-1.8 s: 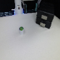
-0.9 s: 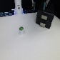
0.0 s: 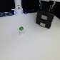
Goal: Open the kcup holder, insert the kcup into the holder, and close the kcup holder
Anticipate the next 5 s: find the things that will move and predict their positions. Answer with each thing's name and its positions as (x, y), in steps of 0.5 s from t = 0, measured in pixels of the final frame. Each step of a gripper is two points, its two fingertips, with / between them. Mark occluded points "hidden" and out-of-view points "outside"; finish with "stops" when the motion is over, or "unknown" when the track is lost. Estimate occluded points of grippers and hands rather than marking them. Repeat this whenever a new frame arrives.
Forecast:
black k-cup holder drawer: (45, 15) (45, 15) (45, 15) (45, 15) (45, 15) (45, 15) (45, 15) (45, 16) (45, 18) (44, 19) (44, 20)
robot gripper with teal fingertips: (41, 9)/(49, 11) (41, 12)/(49, 14) (42, 15)/(49, 18) (41, 17)/(48, 20) (40, 19)/(47, 21) (41, 19)/(47, 21) (41, 19)/(47, 21) (40, 21)/(46, 23) (39, 23)/(46, 26) (39, 25)/(45, 28) (38, 27)/(45, 30)

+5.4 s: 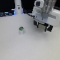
robot gripper with teal fingertips: (38, 28)/(45, 31) (38, 28)/(45, 32) (37, 28)/(45, 32) (35, 28)/(45, 34) (33, 25)/(40, 33) (29, 23)/(34, 32) (27, 24)/(29, 34) (23, 27)/(24, 37) (20, 30)/(19, 41) (18, 31)/(18, 41) (19, 28)/(19, 38)

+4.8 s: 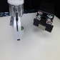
white k-cup with green lid: (22, 30) (22, 30) (22, 30) (22, 30) (22, 30) (23, 30) stops
robot gripper with teal fingertips: (19, 30)/(19, 40) (20, 25)/(20, 34) (20, 25)/(20, 34) (20, 26)/(20, 34) (20, 27)/(20, 33) (21, 29)/(21, 31) (22, 28)/(22, 29) (22, 27)/(22, 28) (22, 25)/(24, 30) (22, 25)/(24, 33) (22, 27)/(24, 33)

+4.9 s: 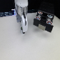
white k-cup with green lid: (23, 30) (23, 30) (23, 30) (23, 32) (23, 32) (23, 32) (23, 32) (23, 32) (23, 32) (23, 32) hidden
robot gripper with teal fingertips: (22, 27)/(24, 33) (22, 27)/(24, 33) (22, 28)/(23, 30) (23, 26)/(24, 27) (23, 26)/(24, 27) (23, 25)/(24, 29) (22, 25)/(24, 32) (22, 25)/(24, 33) (22, 25)/(24, 32) (21, 26)/(23, 33) (21, 26)/(22, 34)

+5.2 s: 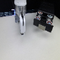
white k-cup with green lid: hidden hidden hidden (25, 25) (28, 18) (33, 14) (37, 13) (38, 13) (39, 13) (42, 12) (43, 13)
robot gripper with teal fingertips: (21, 27)/(22, 34) (21, 29)/(22, 35) (22, 28)/(23, 32) (23, 24)/(25, 28) (27, 17)/(29, 21) (31, 13)/(35, 16) (35, 12)/(39, 14) (36, 13)/(41, 15) (37, 12)/(42, 14) (40, 12)/(45, 13) (41, 13)/(46, 14)

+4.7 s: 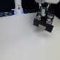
white k-cup with green lid: (43, 12) (43, 14) (44, 14) (44, 14) (44, 14) (44, 14) (44, 14) (45, 14) (44, 16) (44, 17) (44, 18)
robot gripper with teal fingertips: (41, 12)/(46, 13) (41, 14)/(46, 15) (41, 14)/(46, 16) (42, 14)/(47, 16) (42, 14)/(47, 16) (42, 14)/(47, 15) (42, 14)/(47, 16) (42, 14)/(47, 16) (42, 16)/(47, 17) (41, 17)/(46, 19) (41, 17)/(47, 18)

